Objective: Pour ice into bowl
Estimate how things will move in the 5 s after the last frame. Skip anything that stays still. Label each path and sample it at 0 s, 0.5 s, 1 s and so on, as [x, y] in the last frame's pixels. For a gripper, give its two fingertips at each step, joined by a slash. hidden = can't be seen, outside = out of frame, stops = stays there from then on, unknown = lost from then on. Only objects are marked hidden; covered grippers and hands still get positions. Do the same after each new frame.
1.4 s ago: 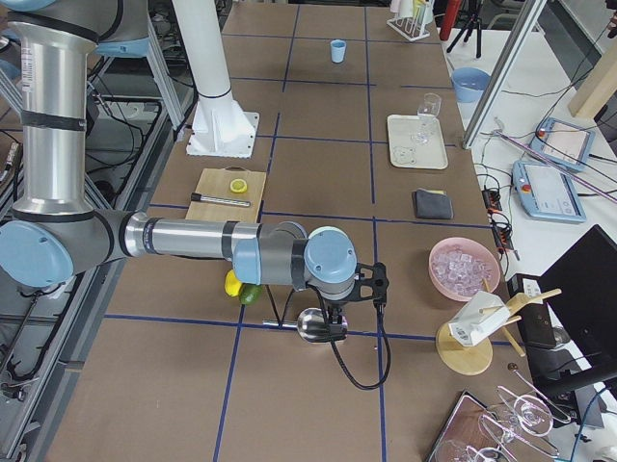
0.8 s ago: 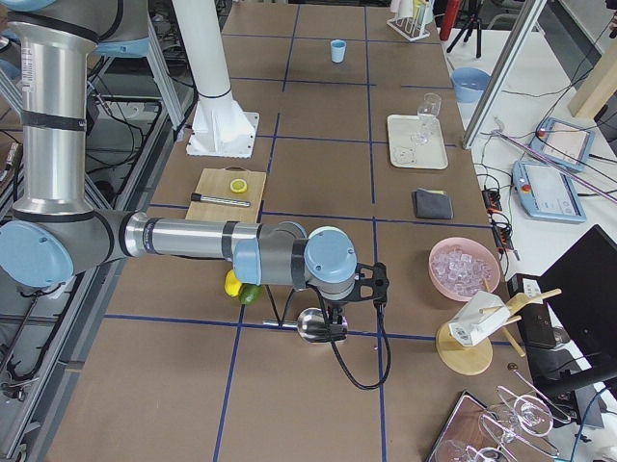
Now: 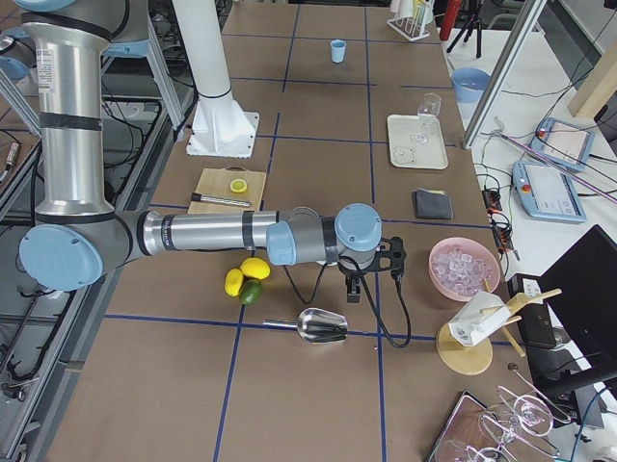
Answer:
pale green bowl: hidden hidden hidden [327, 244] [327, 244] [332, 225] [342, 189] [352, 153] [348, 133] [344, 113] [341, 108]
robot's left gripper: outside outside outside outside outside/[343, 1] [343, 9]/[338, 17] [336, 23]/[332, 31] [330, 36]/[328, 45] [330, 38]/[328, 48] [335, 46]/[333, 56] [338, 47]/[338, 58]
robot's right gripper: [352, 261]/[352, 295] [353, 248]/[350, 278] [339, 244]/[336, 272] [330, 251]/[327, 276] [329, 255]/[327, 270] [326, 250]/[326, 251] [337, 214]/[337, 215] [344, 162]/[344, 164] [342, 136]/[342, 137] [337, 121]/[337, 122] [335, 120]/[335, 121]

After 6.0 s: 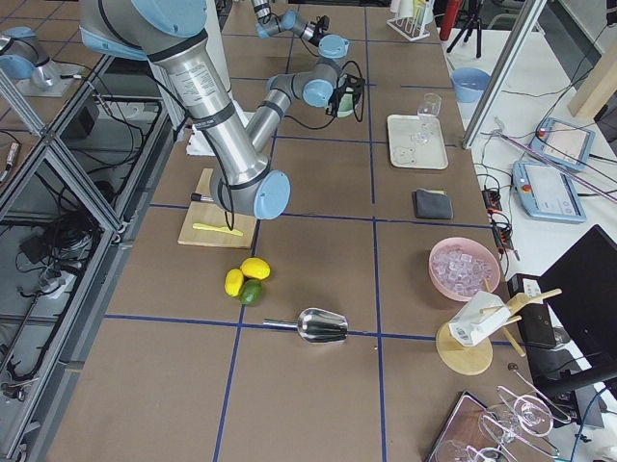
light blue cup: [340, 47] [343, 42] [347, 37] [349, 35] [348, 45] [344, 56] [340, 65] stops
robot's left gripper: [342, 50]/[341, 58] [349, 40]/[348, 48] [351, 35]/[349, 43] [355, 34]/[351, 43] [358, 40]/[355, 53] [348, 54]/[345, 69] [345, 62]/[341, 78] [346, 62]/[343, 78] [347, 63]/[343, 78] [347, 63]/[344, 75] [348, 61]/[345, 71]
robot's right gripper: [335, 114]/[335, 115] [335, 112]/[334, 113] [331, 118]/[330, 119] [337, 112]/[334, 120] [345, 108]/[339, 126] [344, 114]/[337, 132] [343, 115]/[336, 133] [341, 118]/[334, 137] stops

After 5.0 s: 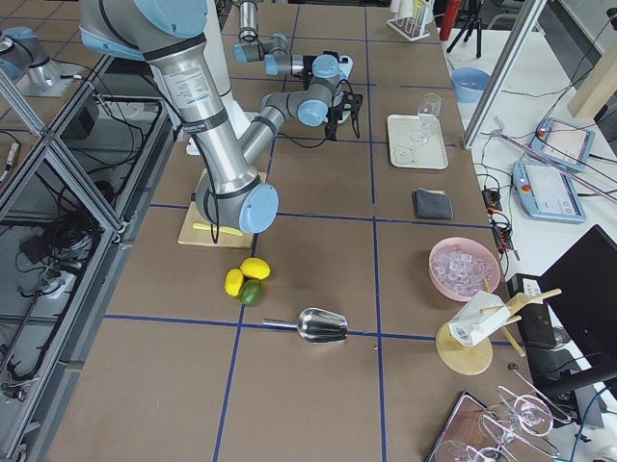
light blue cup: [341, 67] [341, 67] [341, 66] [341, 65] [341, 61] [341, 51] [342, 41] [342, 33] [343, 31] [344, 29] [344, 37]
robot's left gripper: [348, 61]/[345, 70] [348, 61]/[345, 70] [348, 61]/[345, 69] [348, 58]/[345, 67] [346, 60]/[340, 69] [348, 54]/[340, 65] [351, 43]/[343, 55] [351, 30]/[342, 43] [349, 29]/[342, 42] [349, 28]/[344, 40] [348, 36]/[345, 46]

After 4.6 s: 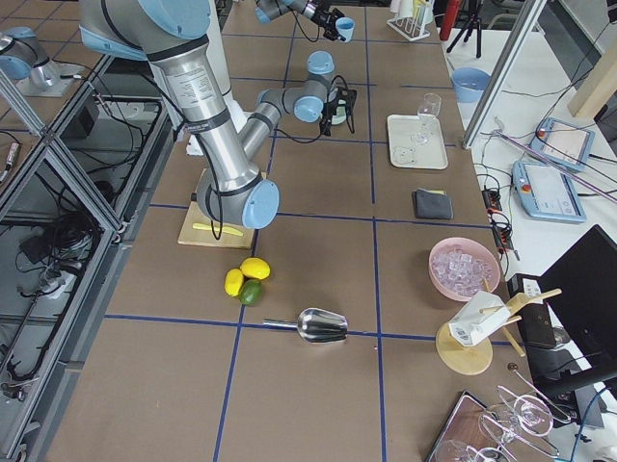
light blue cup: [344, 29] [344, 39] [344, 48] [342, 52] stops
pale green bowl: [335, 112] [335, 112] [335, 112] [335, 112] [334, 112] [334, 112] [334, 111] [336, 107] [338, 102] [339, 108] [336, 141]
robot's left gripper: [349, 29]/[345, 41] [348, 39]/[346, 48] [345, 50]/[345, 58] [344, 52]/[344, 60] [342, 54]/[342, 63] [341, 51]/[340, 62] [341, 44]/[340, 55] [342, 39]/[340, 51] [344, 36]/[341, 48] [348, 31]/[344, 44] [356, 26]/[351, 41]
robot's right gripper: [334, 116]/[328, 135] [333, 115]/[327, 134] [335, 110]/[329, 128] [337, 106]/[331, 123] [339, 107]/[333, 123] [337, 109]/[332, 125] [332, 115]/[327, 128] [329, 121]/[327, 127] [332, 115]/[332, 116] [335, 120]/[335, 120] [338, 140]/[338, 141]

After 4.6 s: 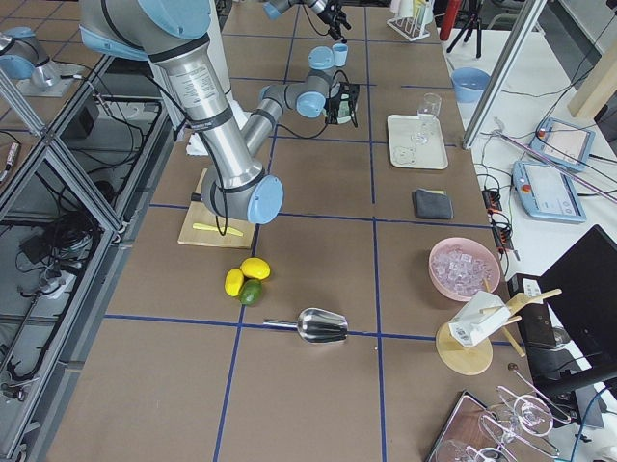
pale green bowl: [339, 110] [335, 149] [330, 188] [326, 221] [323, 246] hidden hidden hidden hidden hidden hidden
robot's left gripper: [349, 30]/[345, 43] [358, 24]/[352, 39] [365, 11]/[356, 25] [365, 8]/[357, 22] [365, 7]/[357, 21] [365, 6]/[357, 20] [364, 4]/[355, 17] [362, 5]/[353, 17] outside/[355, 9] outside/[351, 2] outside/[345, 3]
robot's right gripper: [335, 122]/[335, 123] [338, 148]/[338, 149] [332, 203]/[332, 204] [321, 261]/[321, 262] [322, 268]/[321, 274] [325, 261]/[324, 287] [326, 281]/[330, 309] [325, 291]/[331, 322] [321, 287]/[326, 322] [321, 289]/[325, 325] [322, 292]/[324, 328]

